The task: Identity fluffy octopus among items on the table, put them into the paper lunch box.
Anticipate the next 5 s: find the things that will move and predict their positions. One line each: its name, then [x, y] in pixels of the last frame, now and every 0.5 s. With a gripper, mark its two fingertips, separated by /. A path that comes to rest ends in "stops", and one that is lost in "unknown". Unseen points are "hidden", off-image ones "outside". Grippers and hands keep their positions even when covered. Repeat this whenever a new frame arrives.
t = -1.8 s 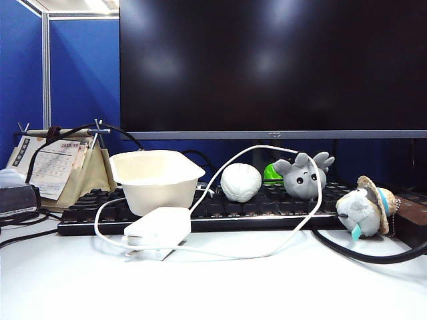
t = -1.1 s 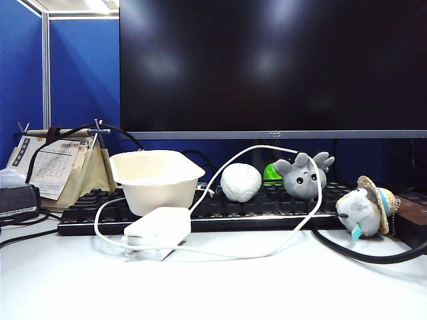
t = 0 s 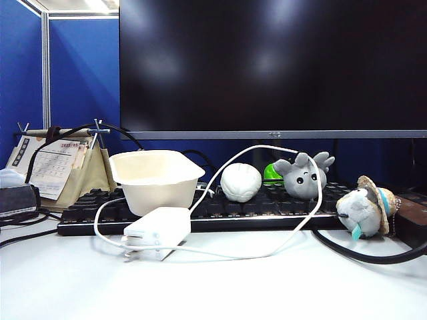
robot's left gripper: outside [22, 8]/[26, 4] [72, 37]/[75, 32] [74, 45]/[77, 41] [94, 60]/[96, 56] [100, 57]/[103, 54] stops
robot's right gripper: outside outside [360, 85]/[361, 86] [336, 71]/[337, 72] [322, 125]/[330, 133] [313, 131]/[330, 147] [317, 134]/[337, 150] [317, 154]/[336, 172] [305, 153]/[322, 172] [313, 162]/[314, 163] [315, 161]/[317, 162]

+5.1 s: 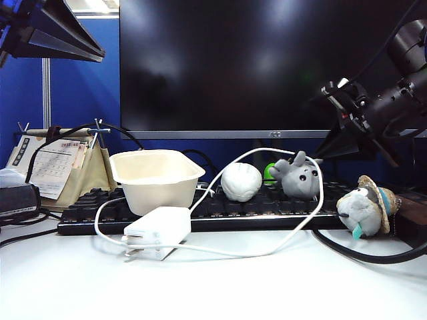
grey plush octopus: [298, 176] [289, 174] [287, 173] [284, 155] [285, 160] [284, 169] [282, 175] [282, 168] [287, 155] [290, 123] [271, 77]
robot's left gripper: [100, 59]/[102, 56] [100, 59]/[102, 56] [98, 64]/[101, 61] [98, 64]/[101, 61] [98, 64]/[101, 61] [98, 64]/[101, 61] [98, 65]/[101, 61] [97, 67]/[100, 64] stops
robot's right gripper: [313, 160]/[314, 161] [292, 150]/[293, 151] [291, 148]/[292, 148] [290, 129]/[291, 130] [286, 126]/[288, 127] [285, 161]/[286, 161] [277, 164]/[278, 165] [282, 159]/[283, 159] [298, 155]/[299, 156] [302, 105]/[303, 106] [285, 39]/[286, 40]

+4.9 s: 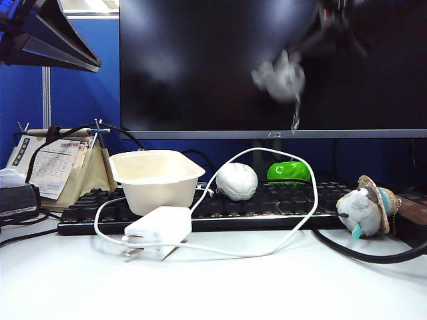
grey plush octopus: [281, 79] [221, 66] [190, 64] [174, 70] [163, 92] [154, 117] [155, 154] [155, 170] stops
robot's left gripper: [96, 70]/[99, 66] [95, 70]/[98, 67] [95, 70]/[98, 67] [94, 72]/[96, 69] [93, 72]/[96, 69] [93, 71]/[95, 69] [93, 71]/[95, 69] [93, 71]/[95, 69] [92, 72]/[95, 70] [82, 19]/[83, 19] outside
robot's right gripper: [289, 51]/[291, 52] [226, 18]/[227, 20] [197, 47]/[198, 49] [184, 41]/[185, 43] [173, 76]/[174, 78] [166, 88]/[166, 90] [164, 131]/[165, 132] [160, 125]/[169, 141] [162, 77]/[164, 82] outside outside

